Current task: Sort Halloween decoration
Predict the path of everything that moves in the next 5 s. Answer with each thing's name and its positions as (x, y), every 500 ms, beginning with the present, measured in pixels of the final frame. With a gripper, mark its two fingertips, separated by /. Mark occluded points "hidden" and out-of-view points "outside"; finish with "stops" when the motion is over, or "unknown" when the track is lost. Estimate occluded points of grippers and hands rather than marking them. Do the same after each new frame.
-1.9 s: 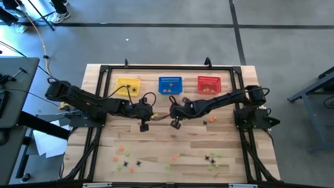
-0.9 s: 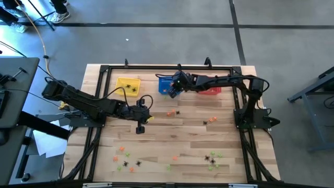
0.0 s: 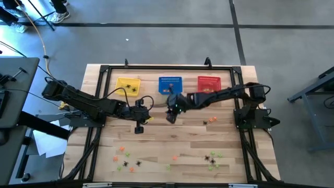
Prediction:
robot's right gripper: (166, 112)/(168, 108) (167, 113)/(169, 109) (168, 116)/(170, 112) (169, 114)/(170, 113) (170, 115)/(170, 115) (167, 105)/(167, 105) (171, 82)/(171, 82) (173, 80)/(173, 80) (173, 83)/(173, 83) (172, 85)/(173, 84) (168, 90)/(171, 87)

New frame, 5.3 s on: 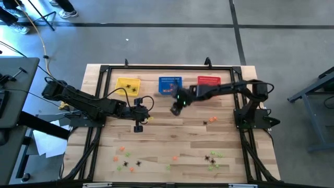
robot's right gripper: (174, 108)/(176, 105) (173, 110)/(175, 106) (174, 109)/(176, 106) (173, 111)/(175, 108) (174, 112)/(174, 112) (172, 108)/(172, 108) (171, 113)/(172, 112) (171, 116)/(174, 112) (173, 118)/(175, 114) (176, 115)/(176, 115) (171, 109)/(171, 109)

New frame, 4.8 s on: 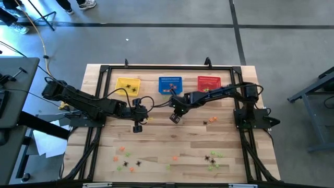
robot's left gripper: (148, 117)/(148, 117) (148, 117)/(148, 117) (147, 117)/(147, 117) (147, 117)/(147, 117) (147, 117)/(147, 117) (146, 115)/(146, 115) (148, 113)/(148, 113) (154, 102)/(154, 103) (160, 102)/(161, 105) (160, 96)/(162, 101) (160, 95)/(163, 99)
robot's right gripper: (175, 113)/(175, 113) (167, 105)/(167, 105) (169, 96)/(169, 96) (174, 81)/(174, 81) (172, 83)/(174, 81) (167, 94)/(169, 91) (166, 109)/(168, 106) (181, 117)/(183, 114) (184, 120)/(186, 116) (189, 121)/(191, 117) (189, 120)/(191, 117)

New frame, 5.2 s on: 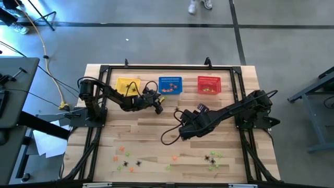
robot's left gripper: (161, 95)/(164, 99) (163, 97)/(166, 101) (163, 97)/(166, 101) (165, 101)/(165, 101) (167, 104)/(167, 104) (171, 110)/(171, 110) (171, 117)/(171, 117) stops
robot's right gripper: (189, 120)/(191, 117) (189, 120)/(191, 117) (189, 120)/(191, 117) (189, 120)/(191, 117) (189, 120)/(191, 117) (188, 117)/(190, 114) (184, 113)/(185, 110) (178, 118)/(178, 114) (175, 117)/(175, 113) (173, 118)/(173, 117) (173, 117)/(173, 117)

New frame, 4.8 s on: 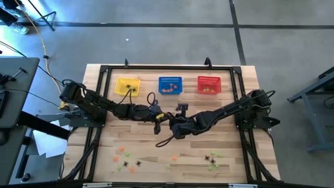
robot's left gripper: (171, 118)/(171, 118) (171, 118)/(172, 121) (170, 124)/(170, 128) (168, 127)/(168, 130) (167, 128)/(167, 131) (164, 126)/(164, 130) (152, 121)/(152, 124) (146, 121)/(147, 124) (140, 120)/(141, 123) (140, 120)/(141, 123) (142, 112)/(143, 115)
robot's right gripper: (172, 117)/(172, 117) (191, 102)/(191, 102) (204, 83)/(204, 83) (204, 80)/(204, 80) (204, 82)/(206, 80) (205, 92)/(208, 88) (176, 116)/(177, 112) (177, 109)/(179, 105) (176, 110)/(178, 107) (177, 112)/(178, 109) (178, 111)/(178, 111)

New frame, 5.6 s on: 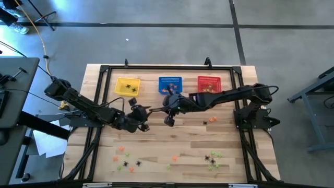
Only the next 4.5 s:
black toy spider: hidden hidden (159, 113) (157, 113) (155, 113) (153, 113) stops
robot's left gripper: (152, 108)/(153, 111) (158, 118)/(159, 122) (157, 113)/(158, 118) (156, 110)/(159, 118) (158, 110)/(161, 119) (159, 110)/(161, 118) (159, 113)/(160, 115) (159, 112)/(160, 115) (159, 111)/(160, 115) (159, 113)/(159, 113)
robot's right gripper: (161, 109)/(161, 109) (160, 109)/(160, 109) (160, 112)/(160, 112) (158, 113)/(158, 113) (155, 113)/(155, 113) stops

